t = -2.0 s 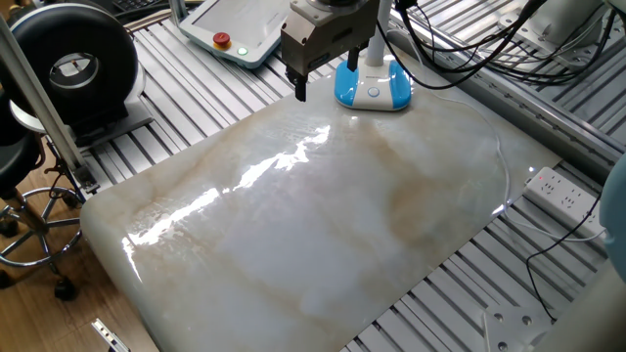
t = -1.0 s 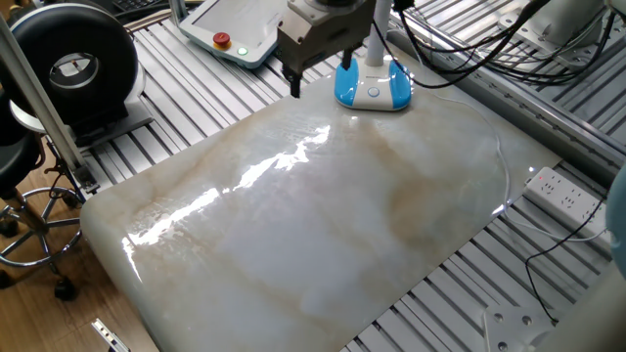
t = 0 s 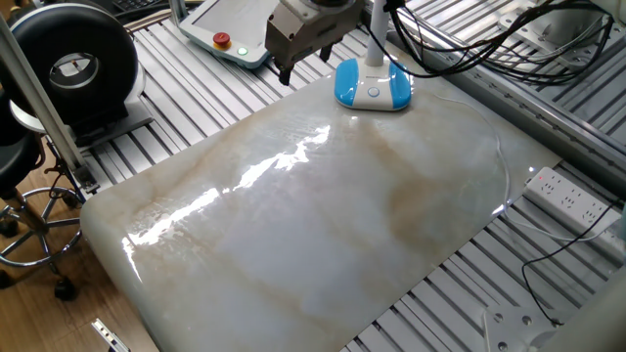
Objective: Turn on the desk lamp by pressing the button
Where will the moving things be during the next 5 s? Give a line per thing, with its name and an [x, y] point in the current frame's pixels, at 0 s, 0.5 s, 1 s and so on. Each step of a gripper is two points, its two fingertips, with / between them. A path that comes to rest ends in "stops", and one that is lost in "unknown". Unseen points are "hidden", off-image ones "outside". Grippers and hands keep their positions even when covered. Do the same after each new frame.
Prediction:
gripper: [285, 79]/[323, 58] [282, 78]/[330, 69] [292, 79]/[345, 81] [301, 67]/[353, 66] [300, 54]/[350, 48] [295, 52]/[343, 44] [299, 61]/[345, 49] [286, 64]/[344, 48] [291, 65]/[336, 51] [305, 63]/[348, 45] [309, 63]/[352, 44]

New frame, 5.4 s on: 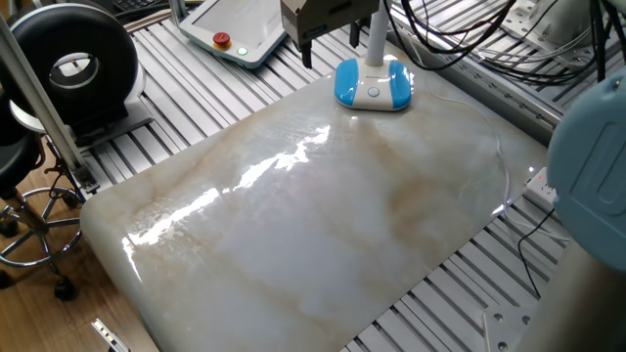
gripper: [311, 64]/[354, 45] [318, 67]/[361, 48] [320, 74]/[361, 56] [321, 82]/[360, 67] [321, 87]/[360, 73] [327, 88]/[365, 73] [335, 88]/[373, 71] [336, 89]/[374, 72] [333, 89]/[371, 72] [333, 92]/[370, 75] [332, 97]/[368, 81]

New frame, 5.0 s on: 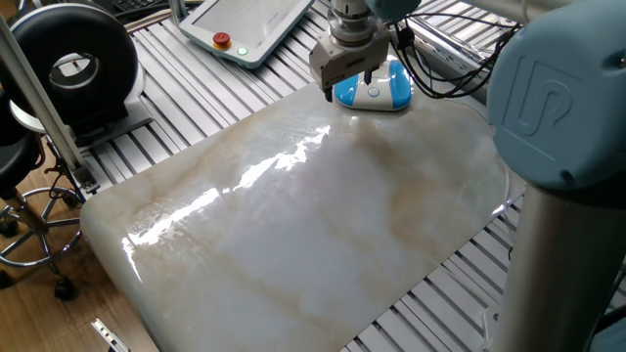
gripper: [332, 97]/[368, 81] [331, 101]/[367, 85] [335, 100]/[371, 85] [337, 102]/[372, 88] [337, 105]/[372, 91] [338, 106]/[373, 92] [336, 109]/[371, 93] [326, 98]/[363, 81] [321, 92]/[360, 77] [310, 93]/[349, 78] [298, 97]/[332, 78]

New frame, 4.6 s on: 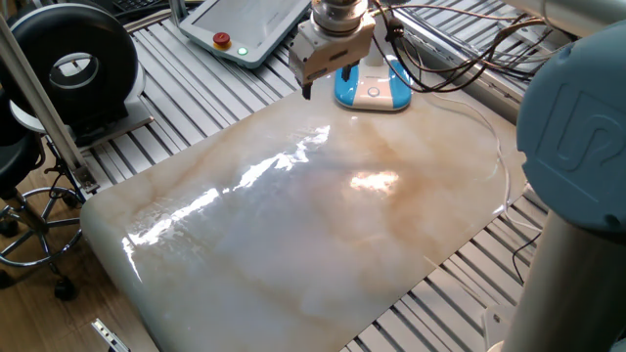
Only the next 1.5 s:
gripper: [308, 94]/[345, 78] [296, 97]/[330, 78] [290, 98]/[324, 79] [291, 101]/[324, 80]

